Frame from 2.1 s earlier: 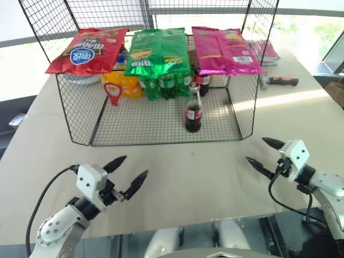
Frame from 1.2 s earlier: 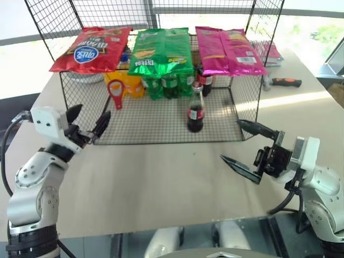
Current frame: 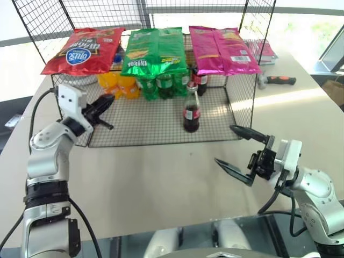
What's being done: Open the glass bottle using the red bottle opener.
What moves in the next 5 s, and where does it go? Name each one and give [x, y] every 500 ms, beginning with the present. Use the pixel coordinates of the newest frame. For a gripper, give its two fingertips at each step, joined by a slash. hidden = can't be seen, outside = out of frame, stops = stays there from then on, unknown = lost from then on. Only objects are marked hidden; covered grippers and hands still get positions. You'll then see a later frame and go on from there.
red bottle opener: hidden [142, 114] [141, 115] [141, 116] [145, 117] [146, 109] [144, 102] [156, 123] [172, 133] [178, 136] [177, 136]
left gripper: [111, 94]/[114, 96] [100, 97]/[122, 107] [110, 105]/[130, 115] [125, 109]/[139, 120] [139, 115]/[144, 122] [143, 111]/[145, 115] [143, 107]/[146, 111] [159, 134]/[162, 137] [173, 144]/[176, 148] [178, 140]/[180, 147] [176, 124]/[178, 135]
right gripper: [230, 126]/[214, 158] [228, 125]/[214, 157] [228, 126]/[213, 156] [228, 128]/[211, 157] [227, 129]/[210, 158] [226, 128]/[209, 157] [222, 125]/[207, 153] [211, 120]/[200, 142] [197, 125]/[193, 134] [191, 126]/[189, 129] [189, 125]/[187, 128]

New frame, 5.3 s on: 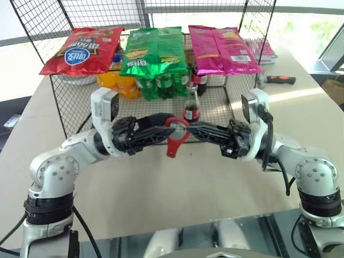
red bottle opener: [176, 135] [181, 129] [187, 121] [193, 113] [195, 114] [195, 110] [193, 97] [192, 97] [193, 96] [205, 109] [219, 120]
left gripper: [174, 115]/[176, 128] [179, 111]/[181, 119] [184, 105]/[186, 110] [189, 99]/[192, 101] [191, 100]/[194, 101] [191, 97]/[194, 98] [187, 83]/[190, 85] [186, 82]/[188, 84] [186, 81]/[189, 82] [163, 94]/[179, 103] [171, 109]/[190, 121]
right gripper: [188, 125]/[186, 128] [186, 123]/[183, 130] [183, 122]/[179, 132] [180, 120]/[175, 134] [181, 122]/[177, 129] [182, 122]/[179, 130] [184, 116]/[179, 125] [183, 109]/[180, 115] [184, 107]/[181, 110] [200, 118]/[197, 120] [219, 123]/[216, 127]

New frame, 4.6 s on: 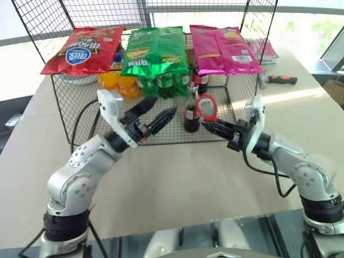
red bottle opener: [207, 112] [220, 120] [224, 119] [225, 116] [221, 110] [220, 117] [220, 118] [221, 117] [220, 116] [226, 115] [236, 113]
glass cola bottle: [192, 110] [193, 110] [193, 110] [197, 115] [206, 135] [207, 137] [206, 138] [207, 138] [207, 138] [208, 139] [209, 140]
metal bottle cap: [192, 84] [194, 84] [194, 85] [196, 91] [208, 112] [211, 115] [211, 117] [211, 116] [211, 116] [207, 125] [189, 153]
left gripper: [157, 97]/[177, 108] [174, 107]/[193, 120] [187, 104]/[202, 116] [195, 110]/[208, 121] [206, 127]/[217, 143] [209, 127]/[219, 144] [212, 119]/[224, 141] [213, 121]/[222, 141] [213, 123]/[221, 139] [214, 125]/[222, 140] [214, 126]/[223, 142]
right gripper: [204, 121]/[201, 123] [221, 123]/[217, 126] [225, 120]/[221, 124] [226, 117]/[223, 121] [224, 106]/[220, 111] [226, 110]/[223, 117] [226, 111]/[224, 119] [226, 109]/[224, 118] [226, 108]/[224, 117] [231, 107]/[230, 116] [239, 111]/[236, 117]

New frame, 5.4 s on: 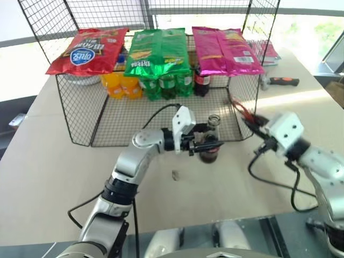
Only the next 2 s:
red bottle opener: [245, 112] [255, 135] [253, 151] [251, 157] [250, 156]
metal bottle cap: [175, 175] [174, 163] [181, 164] [182, 162] [179, 161]
left gripper: [215, 127]/[224, 143] [216, 129]/[225, 144] [217, 129]/[226, 145] [214, 124]/[223, 146] [207, 119]/[218, 145]
right gripper: [246, 114]/[242, 119] [263, 135]/[253, 141] [271, 148]/[255, 155] [274, 141]/[254, 153] [274, 131]/[253, 148]

